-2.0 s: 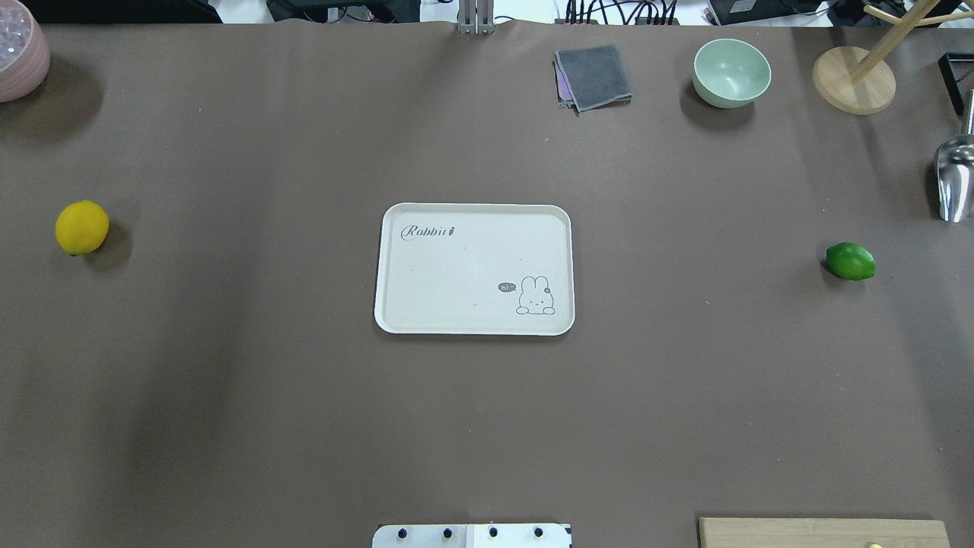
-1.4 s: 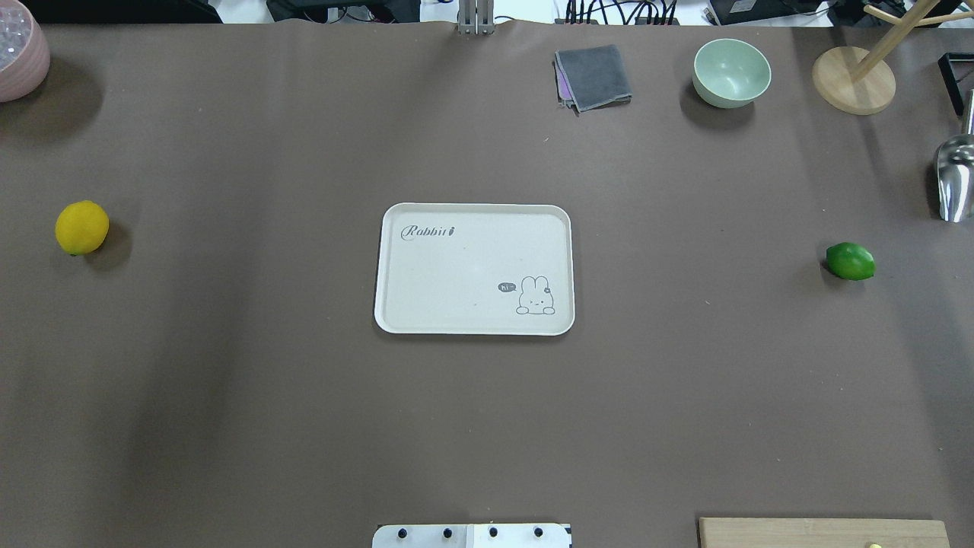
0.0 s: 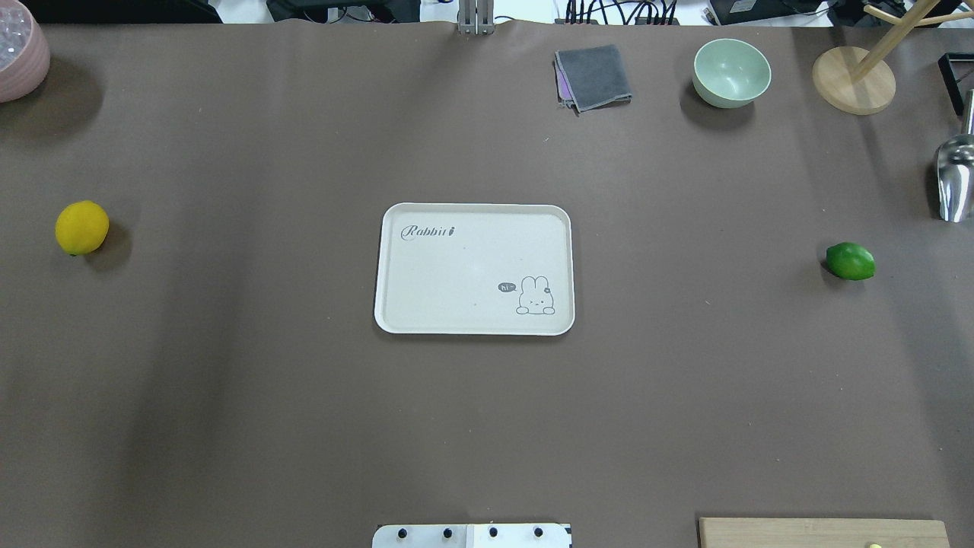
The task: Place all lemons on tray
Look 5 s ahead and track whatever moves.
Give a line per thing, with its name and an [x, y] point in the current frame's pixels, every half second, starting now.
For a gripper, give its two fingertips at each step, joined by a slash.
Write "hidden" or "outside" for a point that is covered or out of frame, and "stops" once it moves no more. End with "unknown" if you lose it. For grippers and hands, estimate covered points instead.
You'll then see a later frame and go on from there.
green lime: [849, 262] [849, 262] [849, 262] [849, 262] [849, 262] [849, 262] [849, 262] [849, 262] [848, 260] [828, 236] [791, 222]
robot's left gripper: outside outside outside outside outside outside outside outside outside outside outside/[33, 192]
robot's right gripper: outside outside outside outside outside [913, 233]/[951, 205] [855, 257]/[887, 226] [839, 269]/[870, 240] [830, 276]/[856, 252] [806, 245]/[825, 230] [766, 217]/[790, 208]

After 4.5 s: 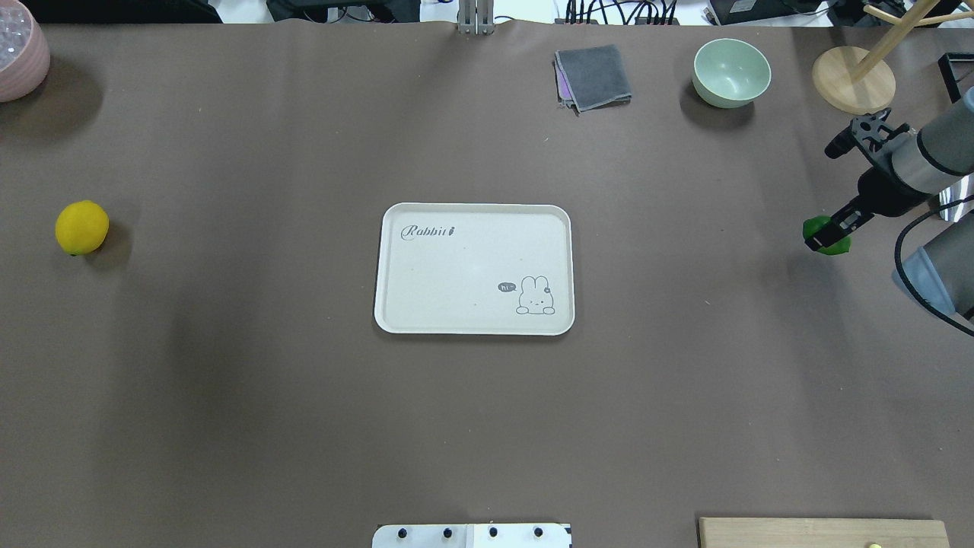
yellow lemon: [82, 228] [82, 228] [82, 228] [82, 228] [82, 228] [84, 229] [110, 217] [202, 201] [314, 214] [387, 242] [417, 265]
green lime: [826, 234] [788, 222] [750, 209] [716, 197] [704, 195] [693, 198] [663, 209] [623, 230] [575, 247] [546, 252] [540, 257]
robot's left gripper: outside outside/[35, 194] [36, 207]/[80, 222] [52, 204]/[99, 216] [66, 205]/[113, 218] [67, 217]/[112, 229] [95, 215]/[129, 221] [190, 193]/[225, 190] [306, 213]/[341, 205] [376, 241]/[412, 231] [412, 270]/[450, 260]
robot's right gripper: [803, 243]/[823, 228] [763, 215]/[788, 207] [723, 206]/[750, 202] [692, 200]/[720, 198] [680, 196]/[708, 195] [664, 198]/[694, 198] [640, 207]/[671, 209] [609, 226]/[641, 230] [552, 246]/[585, 252] [527, 246]/[559, 251] [521, 252]/[552, 257]

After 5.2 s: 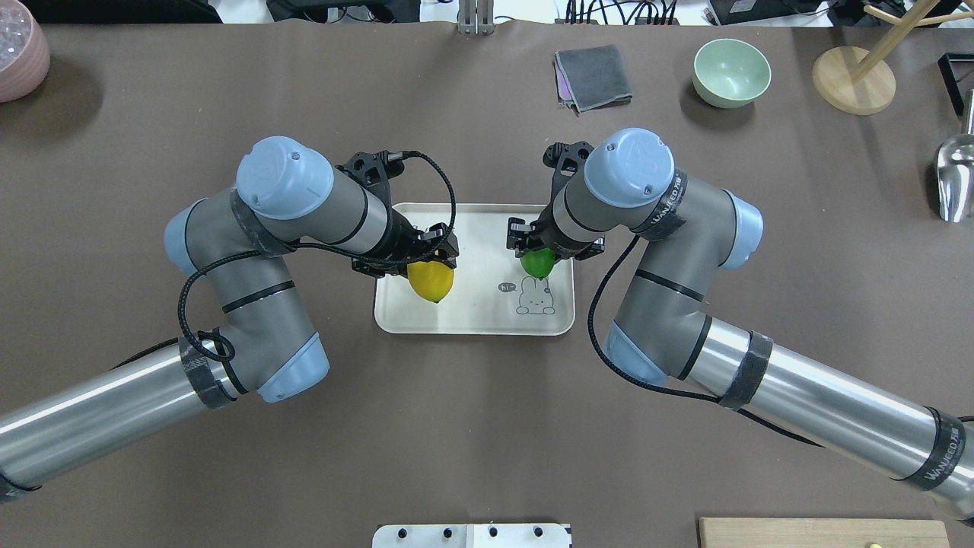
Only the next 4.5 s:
yellow lemon: [431, 276] [436, 265] [432, 260] stops
robot's left gripper: [417, 273]/[454, 264] [421, 264]/[458, 254] [417, 259]/[453, 250] [407, 245]/[459, 237] [339, 194]/[390, 196] [244, 159]/[296, 162] [159, 149]/[213, 150] [21, 125]/[74, 132] outside outside
robot's right gripper: [517, 257]/[549, 262] [514, 262]/[546, 266] [497, 245]/[550, 253] [503, 205]/[558, 216] [605, 172]/[657, 177] [724, 165]/[773, 164] [857, 192]/[904, 183] outside outside outside

